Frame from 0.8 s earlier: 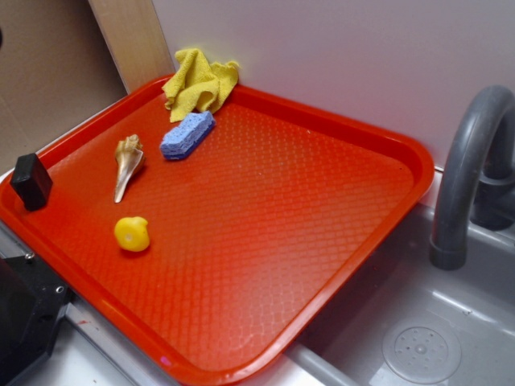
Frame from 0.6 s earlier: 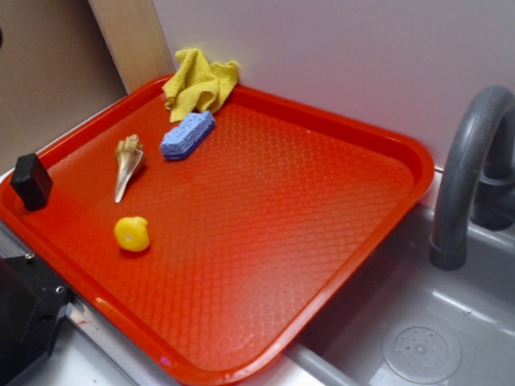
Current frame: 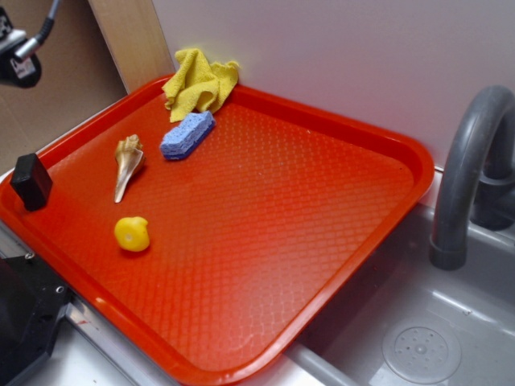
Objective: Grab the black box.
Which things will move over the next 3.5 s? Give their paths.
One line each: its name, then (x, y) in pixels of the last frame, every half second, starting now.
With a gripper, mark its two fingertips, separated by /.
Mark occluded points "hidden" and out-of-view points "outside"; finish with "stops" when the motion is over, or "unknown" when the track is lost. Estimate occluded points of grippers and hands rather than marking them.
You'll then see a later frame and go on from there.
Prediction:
robot's right gripper: outside/(16, 76) outside/(17, 124) outside/(36, 161) outside/(43, 175) outside/(44, 188) (3, 190)/(39, 190) (24, 120)/(58, 124) outside

